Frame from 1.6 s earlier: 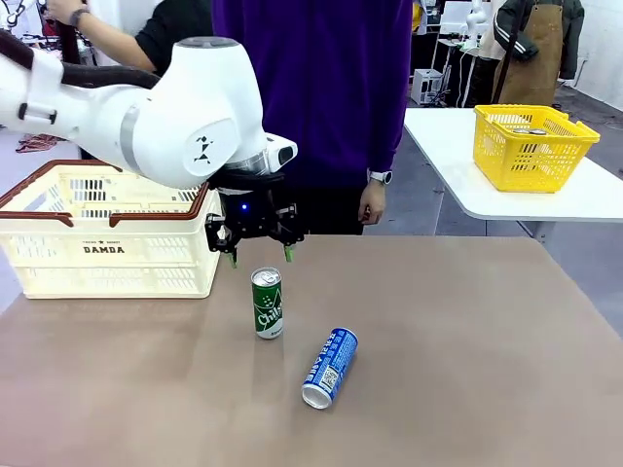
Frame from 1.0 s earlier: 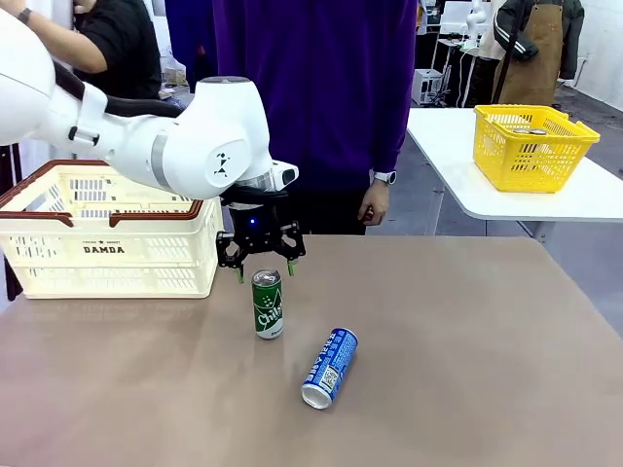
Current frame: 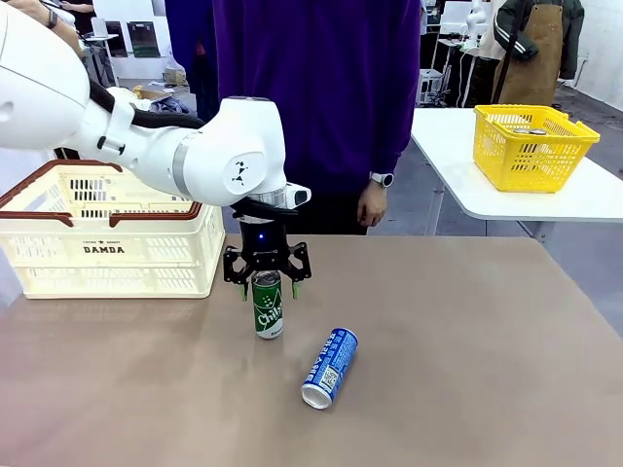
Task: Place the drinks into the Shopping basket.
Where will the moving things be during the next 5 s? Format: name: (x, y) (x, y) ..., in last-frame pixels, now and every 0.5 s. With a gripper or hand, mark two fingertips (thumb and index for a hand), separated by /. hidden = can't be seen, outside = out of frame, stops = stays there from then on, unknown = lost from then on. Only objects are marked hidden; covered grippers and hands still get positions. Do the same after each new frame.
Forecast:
green soda can: (268, 304) (268, 304) (269, 304) (271, 291) (256, 197) (235, 156) (237, 154) (123, 92) (103, 143) (105, 169) (107, 195)
robot's left gripper: (295, 297)/(248, 298) (295, 303)/(248, 302) (285, 306)/(254, 305) (286, 300)/(257, 298) (278, 200)/(242, 193) (244, 152)/(209, 148) (258, 158)/(223, 153) (143, 89)/(110, 98) (118, 140)/(91, 151) (125, 189)/(98, 199) (124, 217)/(97, 225)

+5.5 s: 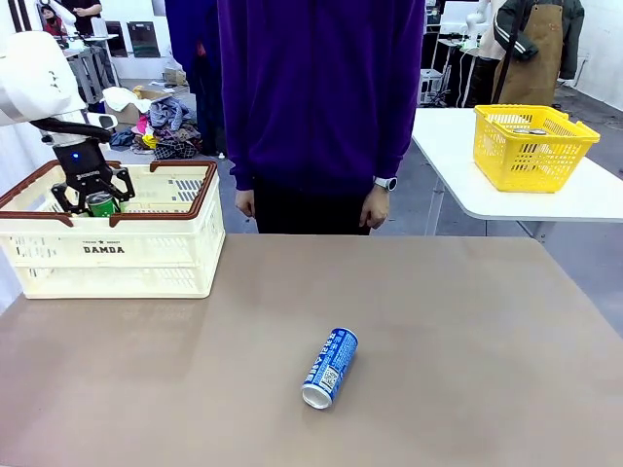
hand on the left: (254, 216)/(249, 218) (254, 216)/(249, 218) (253, 215)/(249, 217) (253, 214)/(249, 216) (254, 212)/(249, 214) (254, 210)/(249, 212) (253, 205)/(249, 207) (255, 203)/(251, 205) stops
hand on the right: (360, 226)/(367, 227) (360, 225)/(367, 227) (359, 225)/(366, 227) (359, 224)/(366, 225) (360, 221)/(367, 222) (360, 218)/(367, 218) (360, 212)/(367, 212) (360, 208)/(367, 208) stops
robot's left gripper: (123, 219)/(95, 227) (129, 211)/(86, 222) (126, 189)/(83, 202) (113, 84)/(70, 114) (5, 105)/(14, 164) outside/(17, 206) outside/(8, 197) outside/(10, 198) outside/(10, 198) (58, 128)/(58, 184) (274, 216)/(230, 251)

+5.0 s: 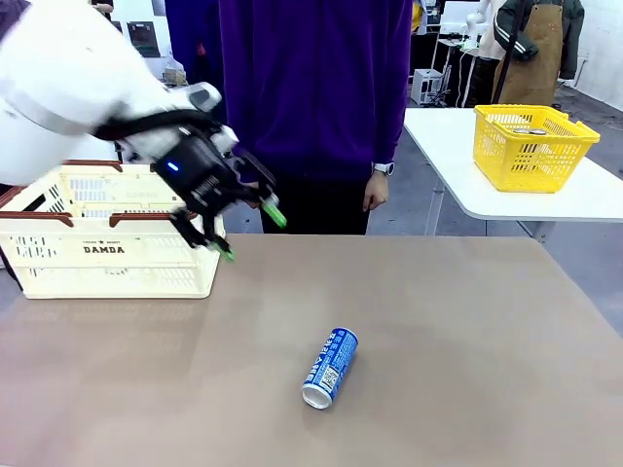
blue drink can: (330, 368) (330, 368) (330, 368) (330, 368) (330, 368) (326, 369) (284, 368) (234, 368) (184, 367) (134, 366) (84, 366)
green soda can: (516, 152) (516, 152) (516, 152) (516, 152) (509, 118) (483, 120) (416, 186) (377, 225) (338, 263) (298, 301) (259, 340)
hand on the left: (259, 205)/(254, 208) (264, 207)/(259, 209) (282, 219)/(275, 222) outside outside (267, 216)/(261, 219) (267, 214)/(262, 217) stops
hand on the right: (364, 210)/(371, 208) (369, 210)/(376, 209) (450, 123)/(459, 127) (516, 132)/(527, 134) (504, 104)/(516, 110) (462, 117)/(479, 110) (426, 158)/(442, 153) (421, 170)/(434, 168) (416, 182)/(426, 182) (411, 195)/(419, 196) (406, 207)/(411, 210)
robot's left gripper: (274, 216)/(230, 251) (290, 237)/(244, 264) (303, 273)/(254, 286) (343, 353)/(296, 337) (349, 358)/(304, 347) (351, 370)/(314, 360) (348, 367)/(321, 361) (314, 354)/(285, 349) (158, 358)/(121, 359) stops

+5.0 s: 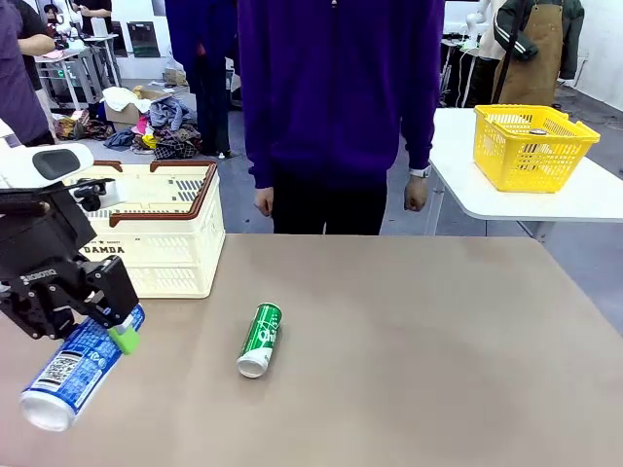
blue drink can: (84, 366) (84, 369) (125, 319) (119, 218) (122, 173) (127, 163) (137, 175) (146, 195) (151, 216) (157, 238) (160, 248)
hand on the left: (271, 213)/(267, 216) (283, 217)/(278, 220) (282, 203)/(277, 206) (266, 203)/(261, 205) (258, 206)/(253, 208) (255, 210)/(250, 211) (255, 213)/(250, 215) (256, 215)/(251, 217) (258, 218)/(252, 218) stops
hand on the right: (406, 207)/(411, 210) (385, 229)/(388, 233) (390, 222)/(394, 226) (381, 217)/(385, 221) (366, 215)/(371, 219) (360, 215)/(365, 219) (361, 218)/(366, 222) (363, 221)/(367, 225) stops
robot's left gripper: (158, 358)/(121, 359) (128, 354)/(90, 360) (159, 309)/(123, 315) (144, 207)/(109, 215) (144, 163)/(116, 164) (149, 161)/(122, 162) (162, 168)/(137, 168) (160, 197)/(137, 197) (165, 216)/(143, 216) (163, 224)/(139, 224) (168, 214)/(131, 216)

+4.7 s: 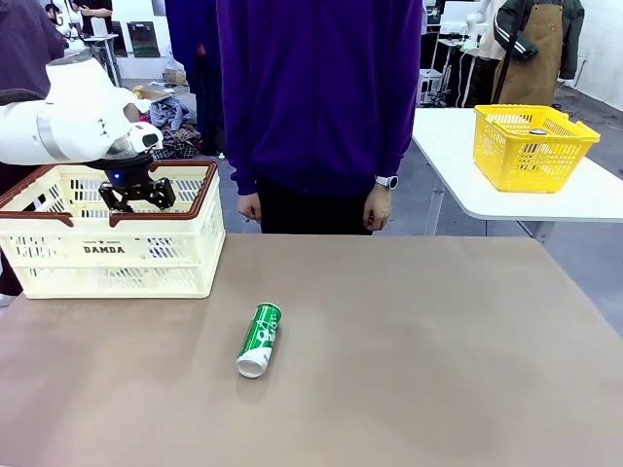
blue drink can: (159, 246) (162, 249) (173, 253) hidden hidden hidden hidden hidden hidden hidden hidden
blue Pocari Sweat can: (531, 154) (531, 154) (531, 154) (531, 154) (531, 154) (531, 154) (531, 154) (531, 154) (531, 154) (537, 161) (547, 172)
hand on the left: (261, 221)/(254, 220) (263, 220)/(256, 220) (263, 221)/(256, 221) (264, 221)/(256, 222) (265, 220)/(257, 221) (274, 224)/(266, 226) (300, 230)/(293, 233) (305, 229)/(297, 233) (303, 227)/(296, 231) (295, 224)/(288, 227) (283, 221)/(276, 223)
hand on the right: (365, 225)/(369, 230) (365, 225)/(371, 228) (364, 228)/(371, 229) (365, 228)/(372, 229) (366, 224)/(372, 226) (374, 219)/(380, 221) (397, 198)/(404, 199) (448, 172)/(458, 172) (506, 145)/(519, 143) (531, 143)/(552, 143) (536, 158)/(567, 162)
robot's left gripper: (166, 220)/(134, 221) (168, 209)/(130, 211) (142, 174)/(102, 186) (57, 156)/(56, 203) (2, 172)/(24, 225) (12, 167)/(31, 220) (12, 167)/(31, 220) (12, 167)/(31, 220) (30, 171)/(43, 223) (234, 270)/(193, 298) (252, 276)/(198, 278)

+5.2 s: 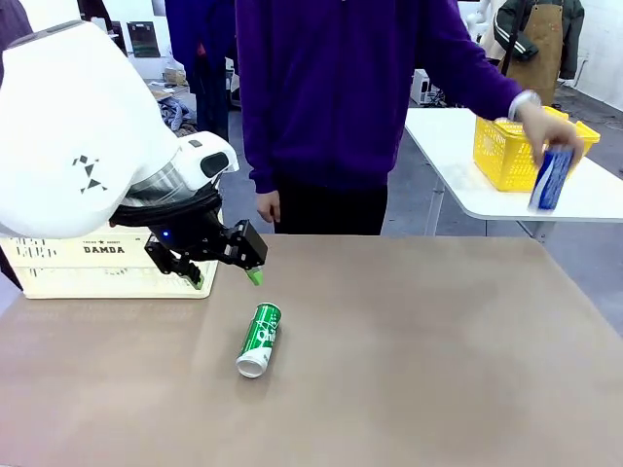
green soda can: (259, 340) (259, 340) (259, 340) (259, 340) (259, 340) (255, 341) (252, 338) (222, 306) (153, 235) (119, 192) (110, 167)
blue Pocari Sweat can: (551, 177) (543, 284) (554, 286) stops
hand on the left: (278, 220)/(272, 222) (270, 197)/(264, 199) (271, 206)/(265, 208) (281, 214)/(274, 217) (285, 213)/(279, 216) (284, 223)/(278, 226) (283, 224)/(276, 227) (276, 215)/(269, 218) (263, 212)/(256, 214) (258, 213)/(252, 215) (259, 217)/(252, 219)
hand on the right: (538, 163)/(572, 170) (528, 269)/(567, 275) (487, 240)/(533, 245) (395, 212)/(400, 217) (392, 226)/(396, 232) (394, 231)/(400, 235) (392, 230)/(398, 233) (381, 222)/(386, 227) (367, 217)/(372, 222) stops
robot's left gripper: (257, 280)/(203, 283) (249, 270)/(200, 273) (268, 294)/(223, 297) (281, 324)/(238, 325) (282, 325)/(239, 325) (275, 337)/(243, 336) (272, 338)/(246, 337) (262, 314)/(236, 315) (190, 217)/(160, 221) (152, 203)/(121, 212) (121, 158)/(92, 170)

